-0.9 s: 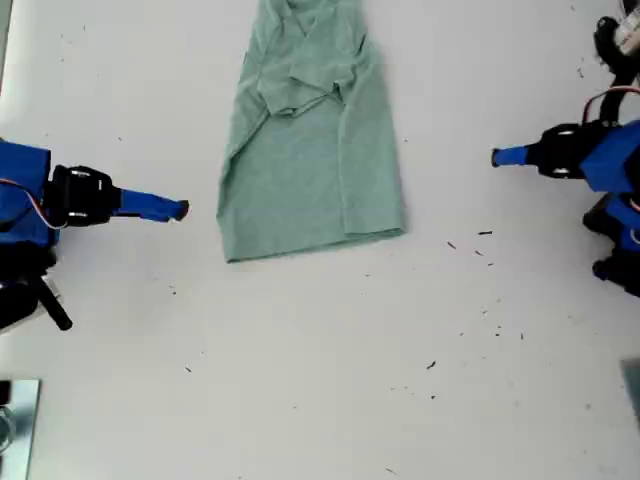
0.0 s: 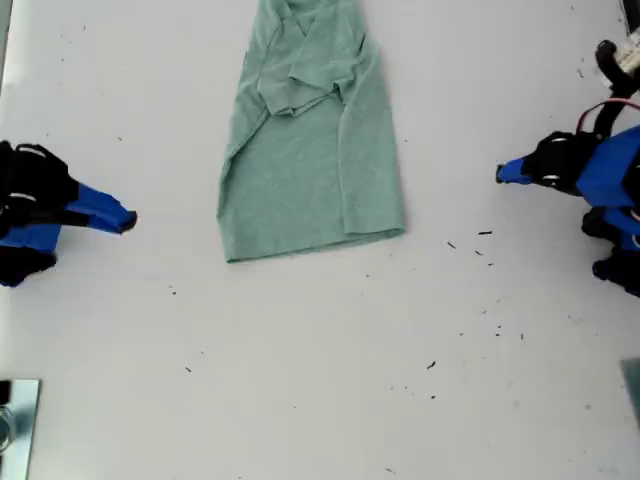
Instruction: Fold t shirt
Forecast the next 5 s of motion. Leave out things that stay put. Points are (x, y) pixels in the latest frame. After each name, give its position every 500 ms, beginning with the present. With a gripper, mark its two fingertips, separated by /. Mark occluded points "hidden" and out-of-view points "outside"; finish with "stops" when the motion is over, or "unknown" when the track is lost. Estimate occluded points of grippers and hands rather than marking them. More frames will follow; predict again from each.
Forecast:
green t-shirt: (311, 139) (311, 139) (310, 139) (304, 138) (298, 138) (304, 133) (307, 136) (309, 138) stops
robot's left gripper: (146, 228)/(144, 229) (195, 217)/(146, 214) (205, 215)/(163, 213) (225, 221)/(224, 221) (246, 183)/(245, 183) (281, 180)/(281, 180) (326, 227)/(296, 217) (222, 146)/(200, 149) (169, 223)/(169, 223) (183, 221)/(166, 222) (274, 253)/(237, 245)
robot's right gripper: (507, 176)/(504, 175) (504, 181)/(502, 180) (503, 184)/(500, 183) (504, 189)/(501, 189) (504, 191)/(501, 191) (502, 195)/(500, 194) (501, 198)/(498, 197) (501, 198)/(499, 197) (501, 197)/(499, 197) (490, 191)/(472, 190) (408, 215)/(371, 226)

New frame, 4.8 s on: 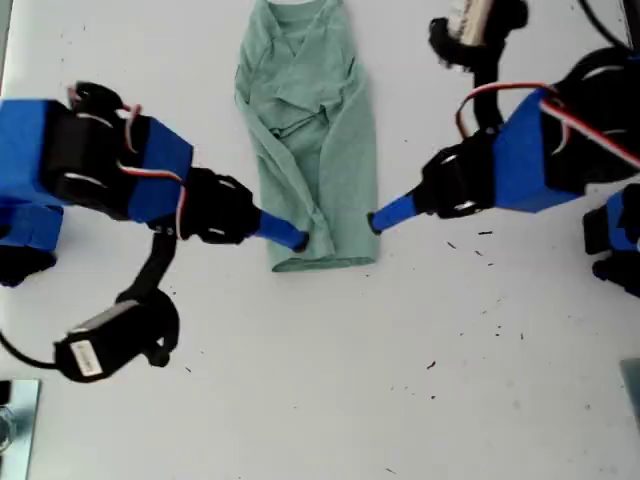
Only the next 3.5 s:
green t-shirt: (311, 140) (310, 139) (310, 148) (308, 207) (307, 228) (297, 189) (300, 171) (303, 164)
robot's left gripper: (262, 243)/(225, 236) (279, 251)/(245, 246) (289, 241)/(287, 240) (300, 336)/(300, 336) (292, 347)/(292, 347) (281, 177)/(280, 177) (165, 64)/(146, 84) (166, 180)/(160, 188)
robot's right gripper: (421, 205)/(384, 214) (381, 225)/(349, 237) (372, 235)/(369, 236) (397, 272)/(395, 274) (362, 234)/(360, 236) (312, 117)/(309, 118) outside (504, 90)/(485, 89)

